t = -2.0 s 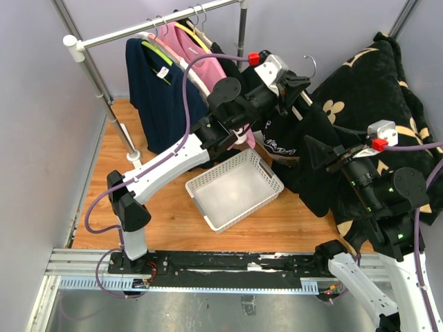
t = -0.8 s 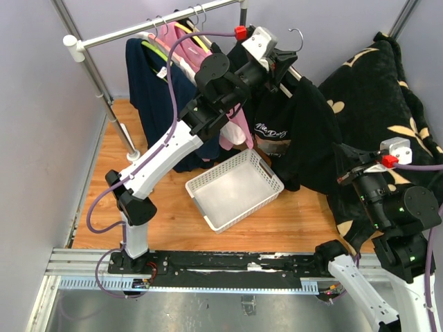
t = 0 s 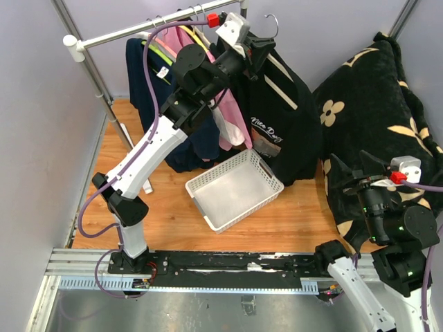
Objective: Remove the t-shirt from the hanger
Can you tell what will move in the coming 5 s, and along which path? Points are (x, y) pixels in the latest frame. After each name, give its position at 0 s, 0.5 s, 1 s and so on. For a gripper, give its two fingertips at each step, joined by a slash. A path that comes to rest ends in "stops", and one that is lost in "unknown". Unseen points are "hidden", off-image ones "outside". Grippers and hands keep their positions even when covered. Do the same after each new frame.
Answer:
black t-shirt with white lettering: (278, 112) (276, 121) (277, 122) (283, 126) (288, 129) (298, 131) (287, 131) (277, 132) stops
cream plastic hanger: (263, 64) (266, 77) (267, 79) (270, 81) (273, 83) (275, 84) (281, 90) (287, 100) (291, 106) (295, 108) (296, 108)
black t-shirt with brown print: (218, 55) (220, 59) (220, 59) (220, 59) (220, 59) (221, 60) (222, 62) (224, 67) (226, 71) stops
robot's left gripper: (274, 41)/(274, 41) (279, 56)/(280, 57) (279, 58)/(280, 58) (279, 58)/(279, 58) (278, 57)/(279, 57) (281, 59)/(281, 59) (285, 61)/(285, 61) (297, 72)/(297, 72) (306, 79)/(306, 80) (309, 82)/(309, 82) (309, 83)/(309, 83)
robot's right gripper: (332, 153)/(359, 149) (307, 144)/(335, 128) (307, 136)/(316, 131) (312, 138)/(316, 136) (320, 138)/(320, 138) (357, 137)/(357, 137) (332, 135)/(351, 132) (328, 139)/(354, 127) (309, 127)/(332, 117) (308, 124)/(323, 119) (316, 123)/(317, 123)

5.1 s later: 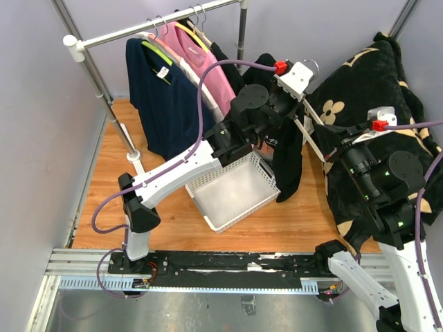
black t-shirt with white lettering: (280, 133) (282, 133) (284, 129) (284, 128) (283, 123) (278, 116) (271, 108) (264, 100) (238, 97) (218, 114) (234, 133)
cream plastic hanger: (296, 109) (301, 109) (305, 109) (306, 109) (313, 115) (330, 117) (350, 115) (370, 114) (367, 114) (361, 114) (356, 115)
robot's left gripper: (308, 83)/(309, 83) (292, 71)/(315, 89) (279, 82)/(303, 107) (293, 91)/(303, 104) (289, 72)/(289, 72) (262, 46)/(262, 46) (276, 46)/(276, 46) (264, 13)/(265, 14) outside (226, 12)/(227, 12) (270, 67)/(270, 68)
robot's right gripper: (317, 123)/(317, 123) (321, 124)/(322, 124) (327, 127)/(328, 127) (328, 131)/(329, 130) (334, 134)/(335, 134) (345, 145)/(345, 145) (374, 141)/(374, 141) (378, 142)/(379, 142) (375, 141)/(376, 141) (371, 141)/(372, 141) (366, 141)/(367, 142)

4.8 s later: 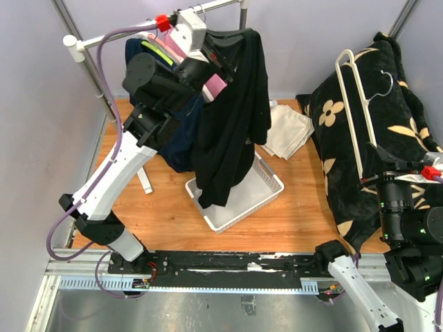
black t-shirt with white lettering: (232, 121) (238, 151) (226, 179) (227, 191) (232, 196) stops
cream plastic hanger: (359, 114) (352, 117) (338, 116) (329, 114) (311, 107) (288, 94) (268, 72) (248, 47) (233, 34) (227, 34) (226, 35)
robot's left gripper: (254, 32)/(254, 32) (246, 96)/(247, 96) (230, 134)/(231, 135) (233, 158)/(234, 158) (230, 185)/(231, 185) (219, 189)/(219, 189) (206, 175)/(227, 181) (199, 169)/(220, 177) (193, 165)/(214, 174) (187, 163)/(209, 172) (187, 163)/(209, 171)
robot's right gripper: (370, 141)/(370, 141) (362, 142)/(363, 142) (348, 138)/(348, 138) (343, 135)/(344, 135) (325, 126)/(325, 126) (309, 112)/(309, 112) (290, 92)/(291, 91) (271, 60)/(272, 60) (255, 46)/(256, 46) (247, 44)/(247, 44) (247, 48)/(261, 41)

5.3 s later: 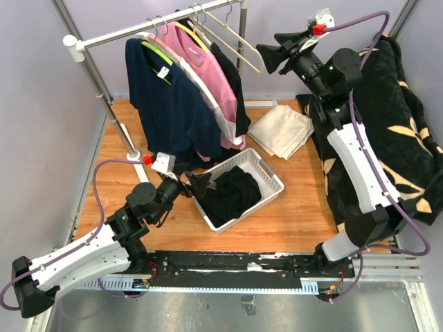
black t-shirt with brown print: (230, 82) (230, 82) (230, 82) (231, 82) (235, 80) (238, 78) (252, 85) (270, 96) (282, 108) (288, 122) (291, 130)
second cream plastic hanger: (206, 41) (206, 41) (206, 41) (203, 42) (209, 39) (215, 37) (236, 42) (260, 50) (274, 63) (279, 81) (280, 90)
robot's left gripper: (188, 163)/(210, 171) (188, 161)/(210, 169) (186, 161)/(208, 168) (182, 160)/(205, 168) (182, 161)/(204, 168) (185, 161)/(207, 168) (185, 150)/(208, 158) (200, 124)/(224, 135) (216, 84)/(244, 97) (235, 63)/(264, 77) (253, 66)/(254, 66)
robot's right gripper: (258, 44)/(274, 34) (231, 64)/(243, 54) (222, 62)/(231, 54) (222, 61)/(224, 60) (226, 58)/(227, 57) (237, 49)/(239, 48) (247, 63)/(249, 62) (285, 80)/(287, 79) (318, 98)/(319, 97) (318, 117)/(319, 116) (316, 121)/(318, 120)

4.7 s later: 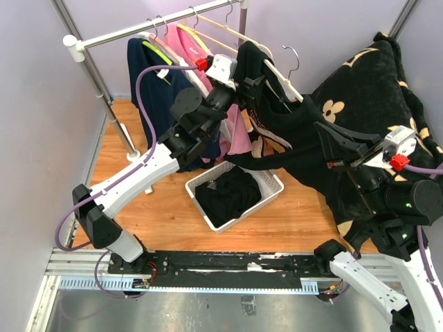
black t-shirt with brown print: (291, 128) (287, 129) (280, 128) (278, 128) (279, 131) (280, 131) (276, 125) (267, 115) (268, 116) (261, 118) (259, 120)
second cream plastic hanger: (281, 89) (278, 91) (275, 93) (277, 94) (274, 96) (273, 98) (266, 85) (254, 69) (252, 68) (249, 63) (246, 62)
robot's left gripper: (238, 62)/(265, 74) (261, 75)/(261, 75) (284, 110)/(284, 110) (255, 87)/(274, 111) (266, 67)/(287, 92) (282, 76)/(288, 84) (283, 77)/(283, 77) (263, 48)/(264, 48) (261, 47)/(261, 48) (242, 25)/(243, 26) (238, 27)/(239, 27)
robot's right gripper: (318, 119)/(319, 118) (314, 121)/(315, 120) (304, 118)/(305, 117) (306, 119)/(308, 118) (303, 121)/(304, 120) (303, 123)/(305, 122) (296, 127)/(311, 118) (298, 136)/(322, 121) (309, 130)/(311, 130) (320, 135)/(320, 135) (317, 150)/(317, 150)

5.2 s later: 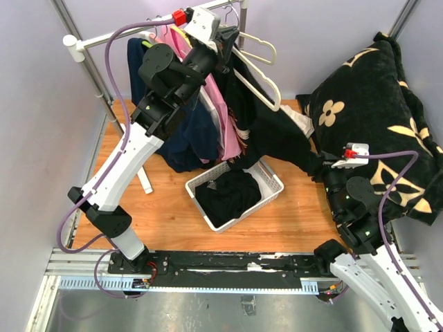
black t-shirt with brown print: (260, 121) (239, 121) (246, 135) (248, 135) (249, 135) (249, 134) (249, 133) (248, 131) (249, 130) (251, 131) (252, 124)
second cream plastic hanger: (244, 64) (241, 83) (250, 108) (256, 113) (258, 115) (259, 117) (260, 119) (260, 117) (262, 116) (266, 117) (273, 116)
robot's left gripper: (236, 28)/(237, 29) (239, 51)/(239, 51) (254, 77)/(254, 77) (263, 84)/(264, 84) (265, 86)/(265, 86) (265, 87)/(266, 88) (269, 91)/(269, 91) (269, 90)/(269, 91) (271, 88)/(272, 88) (269, 84)/(280, 92) (247, 96)/(266, 110)
robot's right gripper: (311, 150)/(320, 151) (303, 144)/(329, 133) (287, 140)/(311, 120) (276, 132)/(294, 116) (277, 127)/(287, 119) (278, 129)/(288, 122) (283, 129)/(296, 121) (286, 126)/(290, 123) (286, 126)/(287, 125) (290, 127)/(291, 126) (296, 128)/(297, 127)

